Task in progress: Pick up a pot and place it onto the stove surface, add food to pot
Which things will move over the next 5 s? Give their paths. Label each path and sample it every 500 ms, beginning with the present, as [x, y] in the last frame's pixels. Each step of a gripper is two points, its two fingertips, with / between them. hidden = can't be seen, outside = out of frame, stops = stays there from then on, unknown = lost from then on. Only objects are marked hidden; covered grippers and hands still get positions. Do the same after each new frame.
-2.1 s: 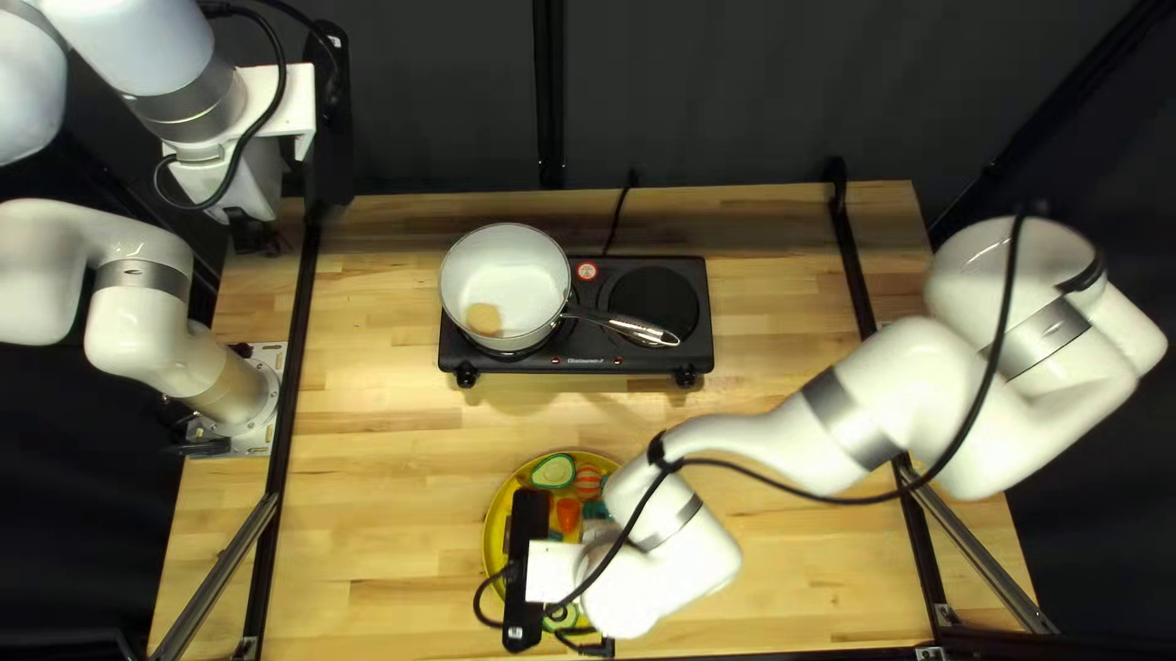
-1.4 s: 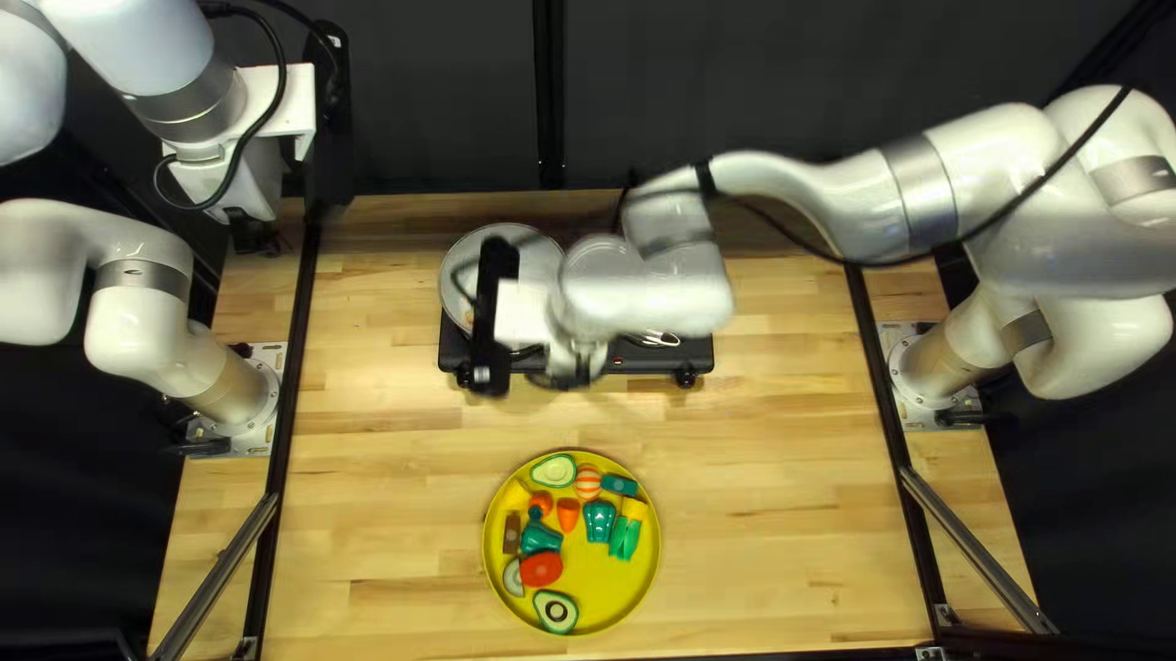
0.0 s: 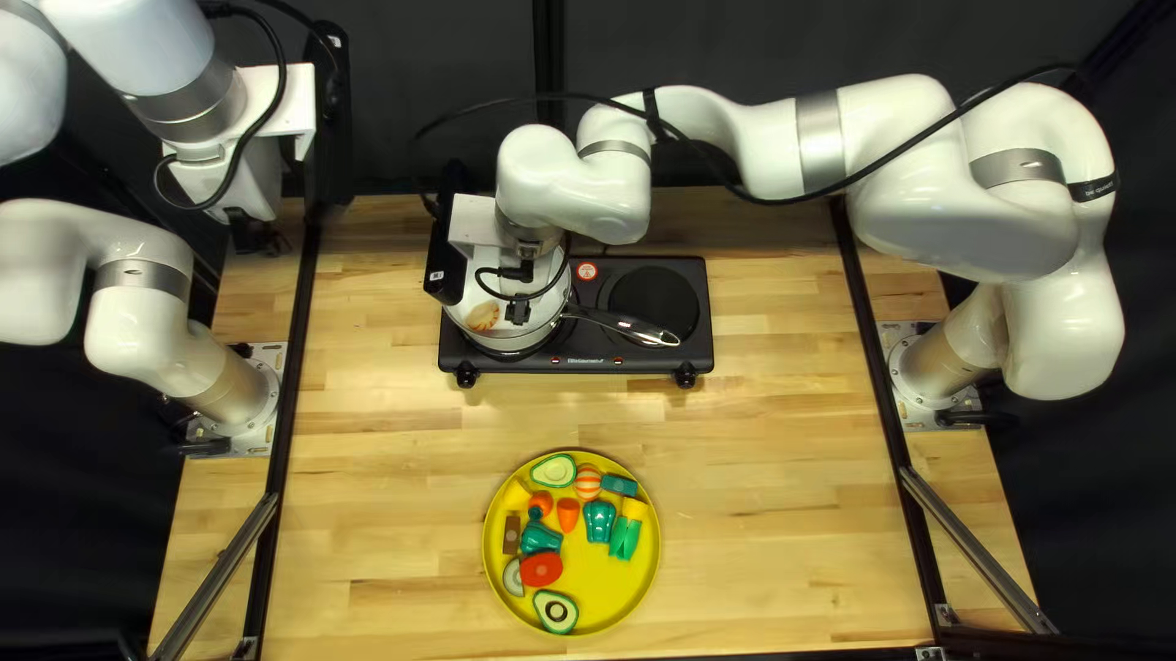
right gripper: [513, 257]/[503, 321] [569, 388]/[574, 464] [608, 489]/[626, 566] [611, 499]/[635, 571] [607, 498]/[637, 566] [603, 498]/[639, 561] [601, 498]/[639, 558] [602, 499]/[639, 559] [602, 499]/[639, 560] [603, 501]/[637, 559] [609, 513]/[632, 549]

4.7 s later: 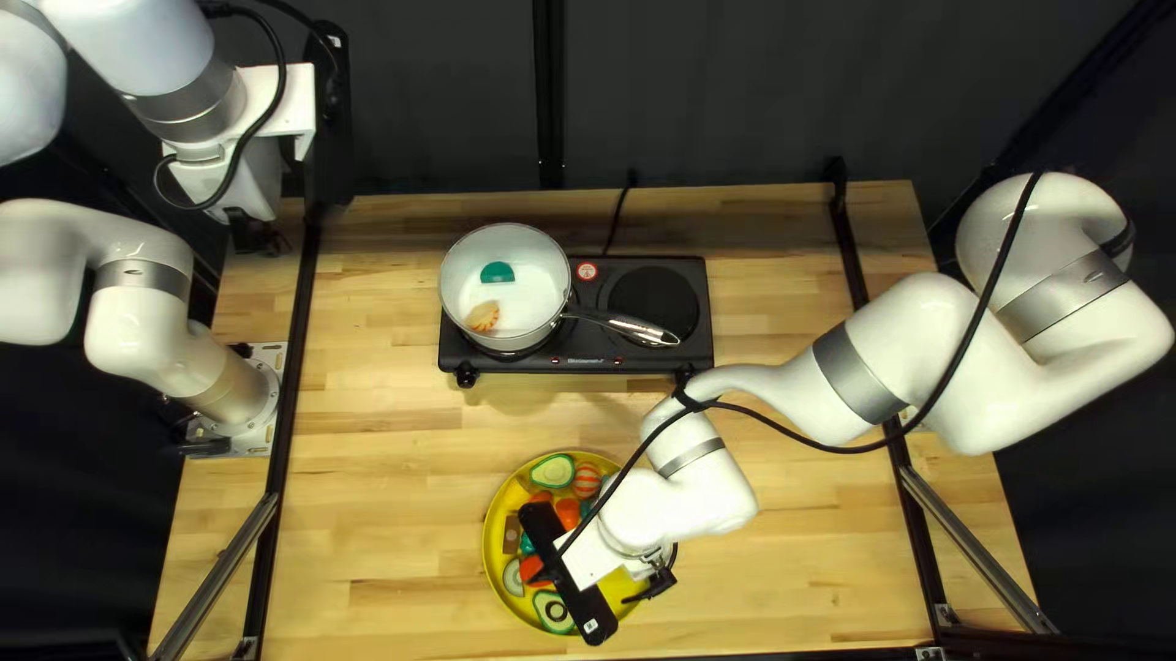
right gripper: [603, 503]/[636, 558] [608, 518]/[627, 546] [590, 512]/[610, 538] [565, 442]/[585, 467] [543, 335]/[563, 359] [525, 318]/[545, 341] [510, 290]/[544, 323] [504, 285]/[558, 335] [518, 335]/[567, 399] [541, 406]/[572, 480] [560, 461]/[574, 544]

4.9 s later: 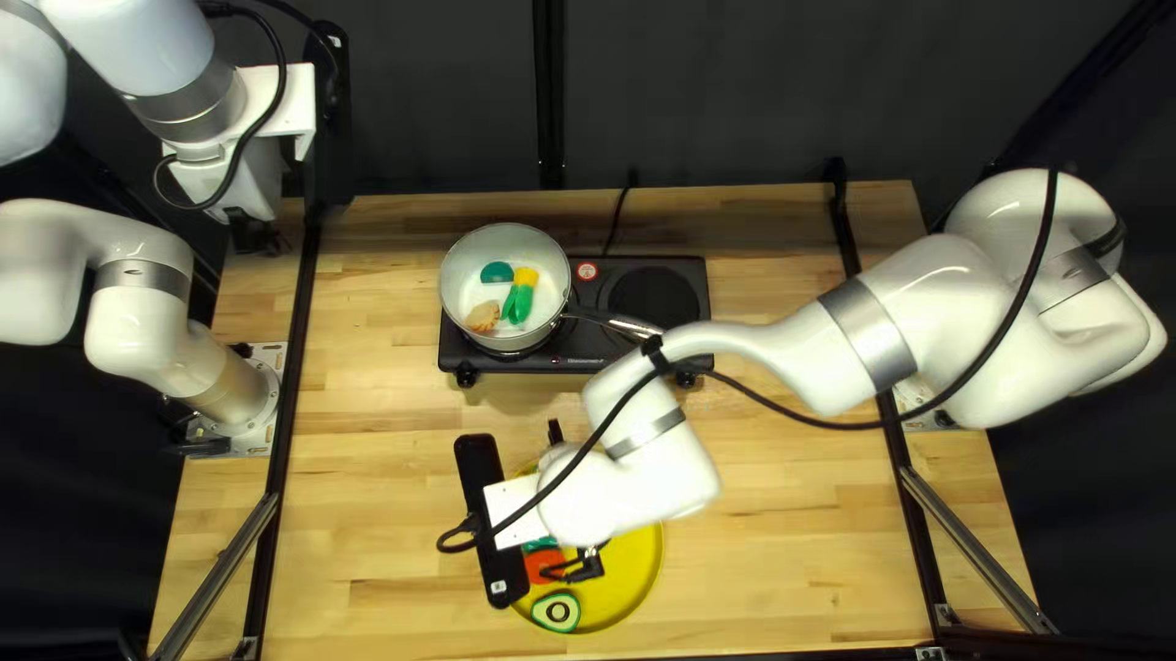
toy watermelon slice: hidden hidden hidden [625, 485] hidden hidden hidden hidden hidden [603, 496] hidden
green toy bell pepper: hidden hidden hidden hidden hidden [599, 520] [599, 520] [594, 520] [571, 518] [565, 509] [562, 509]
orange toy carrot piece: hidden hidden hidden hidden hidden [570, 514] [570, 514] [566, 517] [550, 530] stops
small orange toy pumpkin: hidden hidden hidden hidden hidden [546, 503] [546, 503] [542, 505] [526, 515] stops
right gripper: [559, 459]/[575, 542] [563, 469]/[569, 551] [584, 478]/[568, 554] [612, 477]/[578, 547] [621, 469]/[592, 538] [628, 463]/[603, 530] [626, 462]/[602, 528] [623, 463]/[600, 525] [617, 472]/[600, 514] [613, 475]/[604, 497] [598, 401]/[588, 423]

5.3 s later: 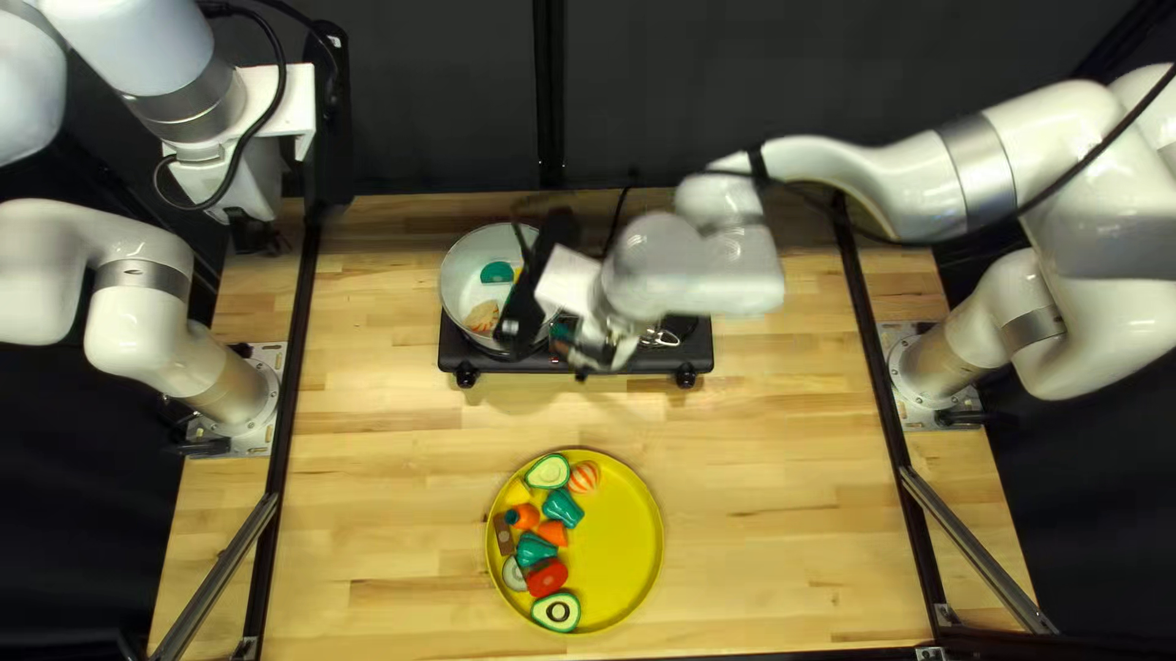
toy watermelon slice: [566, 332] [522, 268] [504, 262] [494, 264] [483, 266] hidden [480, 268] stops
right gripper: [579, 323]/[568, 345] [530, 260]/[519, 280] [512, 252]/[503, 273] [518, 243]/[502, 280] [533, 246]/[508, 305] [550, 283]/[519, 345] [594, 429]/[561, 494] [590, 467]/[552, 523] [592, 456]/[555, 507] stops

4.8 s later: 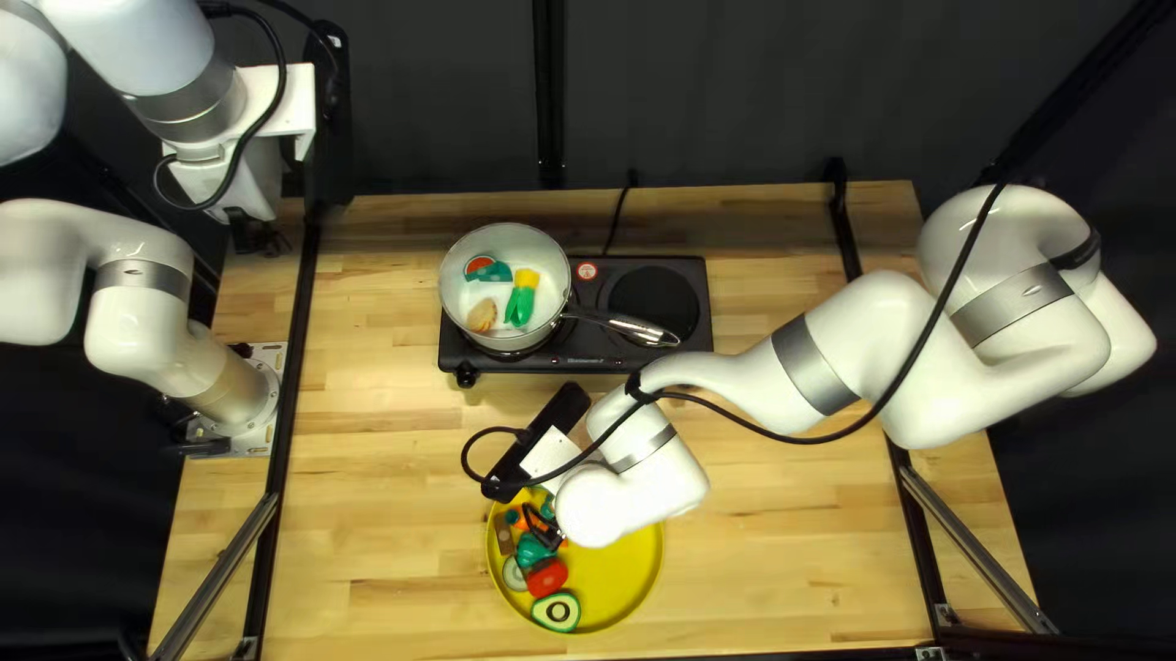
orange striped toy onion: hidden hidden hidden hidden hidden hidden hidden hidden [529, 253] [532, 270] [536, 292]
right gripper: [592, 459]/[553, 507] [592, 459]/[554, 506] [590, 462]/[559, 501] [586, 468]/[566, 494] [586, 468]/[566, 494] [586, 465]/[566, 490] [583, 426]/[563, 451] [564, 344]/[543, 368] [545, 262]/[523, 284] [538, 240]/[508, 271] [535, 238]/[496, 279]

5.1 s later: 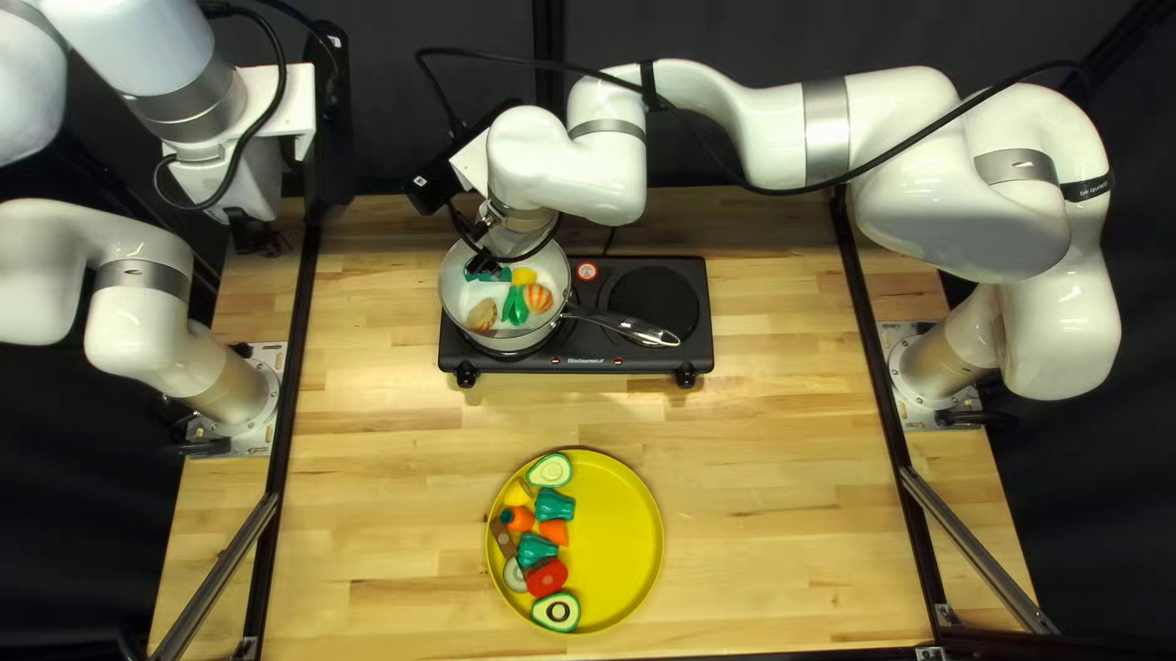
right gripper: [535, 237]/[493, 281] [551, 295]/[503, 346] [578, 409]/[534, 464] [588, 436]/[545, 493] [594, 460]/[551, 514] [601, 511]/[556, 564] [572, 531]/[528, 581] [557, 545]/[517, 594] [553, 531]/[515, 580] stops

